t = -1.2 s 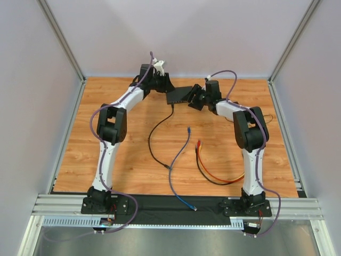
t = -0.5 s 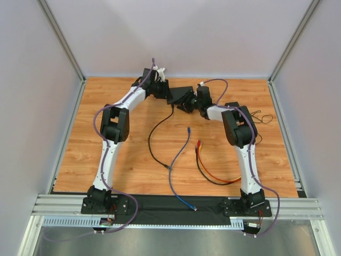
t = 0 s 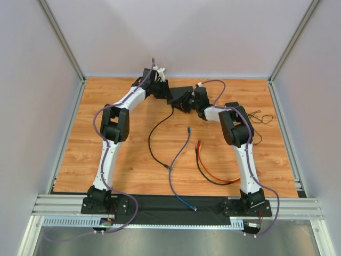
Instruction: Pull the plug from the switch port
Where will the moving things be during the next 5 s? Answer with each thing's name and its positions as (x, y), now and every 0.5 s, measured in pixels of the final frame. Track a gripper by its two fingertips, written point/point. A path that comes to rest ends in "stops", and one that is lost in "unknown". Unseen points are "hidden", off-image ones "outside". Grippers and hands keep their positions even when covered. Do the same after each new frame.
black network cable: (158, 137) (158, 137) (158, 136) (157, 136) (158, 138) (159, 141) (157, 149) (158, 157) (162, 162) (166, 167) (166, 167)
robot's left gripper: (170, 98)/(172, 98) (170, 98)/(172, 98) (170, 98)/(172, 98) (171, 99)/(173, 99) (172, 98)/(174, 98) (169, 101)/(171, 101) (161, 98)/(165, 99) (153, 95)/(157, 96) (152, 105)/(157, 105) (139, 124)/(153, 126) (139, 151)/(150, 152)
robot's right gripper: (172, 103)/(174, 106) (172, 103)/(174, 105) (173, 103)/(173, 104) (172, 103)/(173, 104) (172, 106)/(173, 107) (173, 108)/(174, 108) (173, 112)/(174, 113) (170, 128)/(171, 129) (178, 126)/(188, 128) (187, 133)/(205, 133) (198, 159)/(216, 160)

